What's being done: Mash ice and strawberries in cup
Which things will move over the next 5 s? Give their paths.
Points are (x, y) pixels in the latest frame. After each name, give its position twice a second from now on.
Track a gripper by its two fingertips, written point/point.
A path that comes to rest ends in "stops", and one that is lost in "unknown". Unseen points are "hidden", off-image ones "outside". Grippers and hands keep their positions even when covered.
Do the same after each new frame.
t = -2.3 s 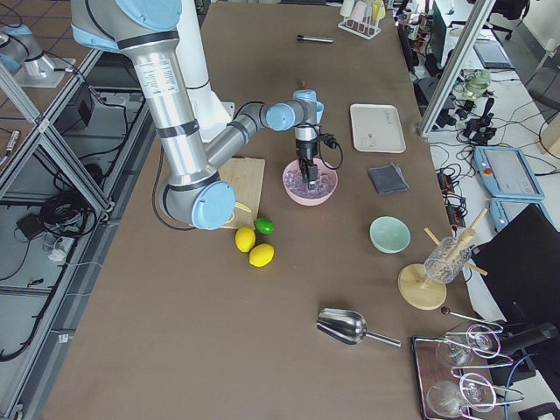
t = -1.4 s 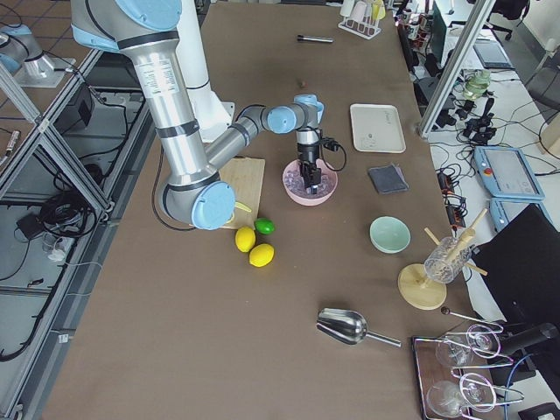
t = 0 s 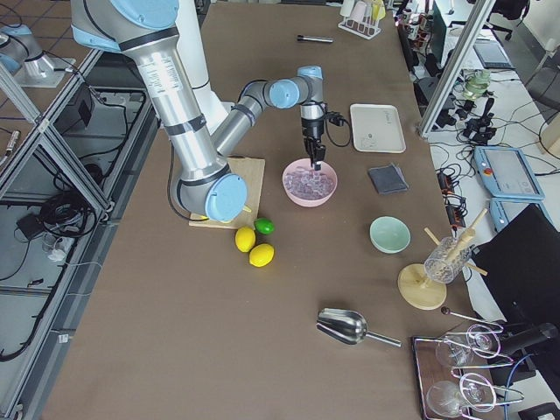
ice cube: (317, 166) (312, 138) (307, 109) (310, 105) (313, 106) hidden hidden hidden hidden hidden hidden
robot's left gripper: outside outside outside outside outside outside outside/(336, 1) (337, 22)/(338, 29) (332, 51)/(332, 59) (324, 51)/(325, 60) (318, 58)/(318, 67)
robot's right gripper: (314, 160)/(317, 163) (311, 121)/(312, 124) (306, 101)/(307, 106) (309, 100)/(309, 105) (314, 101)/(315, 106) (316, 101)/(316, 107) (314, 96)/(315, 110) (318, 108)/(322, 123) (334, 150)/(340, 167) (323, 196)/(331, 216) (291, 224)/(297, 249)

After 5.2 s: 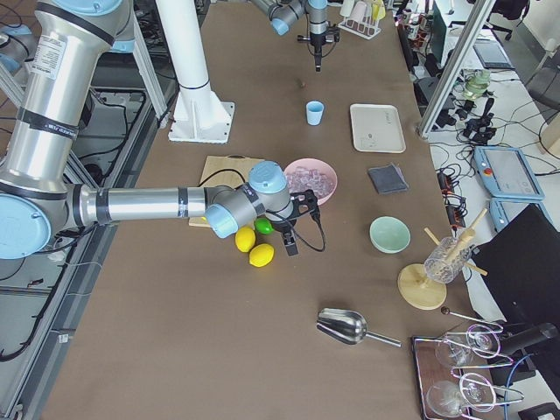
small red strawberry: (303, 84) (303, 84) (303, 84) (303, 84) (304, 85) (310, 91) (315, 97) (318, 101) hidden hidden hidden
robot's left gripper: (315, 61)/(315, 71) (309, 72)/(308, 81) (303, 78)/(301, 87) (301, 80)/(300, 87) (303, 81)/(303, 85) (316, 81)/(316, 85) (318, 92)/(319, 96) (314, 100)/(315, 104) (315, 92)/(318, 99) (317, 59)/(319, 69) (323, 32)/(322, 42)
robot's right gripper: (288, 227)/(294, 252) (302, 227)/(307, 253) (312, 228)/(316, 256) (309, 232)/(313, 261) (309, 232)/(313, 261) (309, 232)/(313, 260) (309, 230)/(313, 258) (309, 230)/(313, 258) (309, 230)/(313, 258) (308, 235)/(311, 264) (305, 238)/(308, 267)

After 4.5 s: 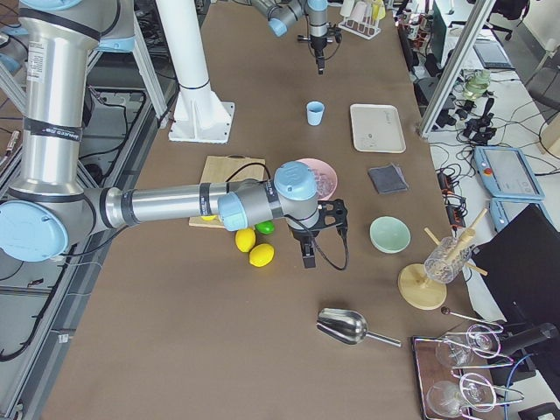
steel muddler with black tip: (315, 39) (315, 39) (315, 39) (315, 39) (316, 39) (319, 39) (323, 40) (329, 44) (340, 54) (351, 63) (343, 72)
robot's left gripper: (318, 59)/(320, 69) (323, 31)/(322, 42) (323, 25)/(322, 35) (320, 28)/(319, 37) (319, 31)/(317, 39) (317, 38)/(316, 43) (320, 42)/(319, 44) (343, 39)/(342, 41) (367, 44)/(366, 47) (359, 57)/(359, 61) (339, 68)/(339, 71)

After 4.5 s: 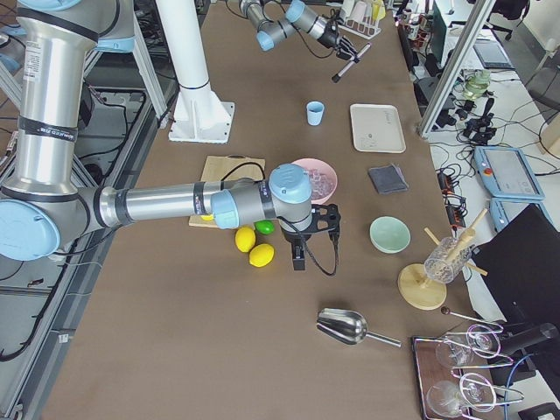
steel muddler with black tip: (351, 63) (343, 72) (335, 82) (329, 88) (327, 85) (327, 86) (327, 87) (328, 83) (332, 55) (336, 27) (326, 29)
robot's left gripper: (359, 57)/(358, 61) (339, 68)/(338, 72) (336, 79)/(336, 82) (330, 86)/(329, 89) (340, 66)/(340, 70) (336, 80)/(335, 84) (331, 86)/(331, 89) (341, 70)/(340, 73) (352, 44)/(351, 46) (340, 25)/(340, 27) (318, 24)/(318, 26)

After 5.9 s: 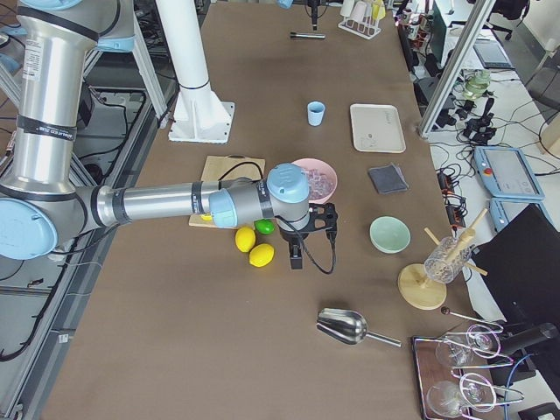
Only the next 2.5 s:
robot's left gripper: (317, 19)/(317, 26) outside outside outside outside outside

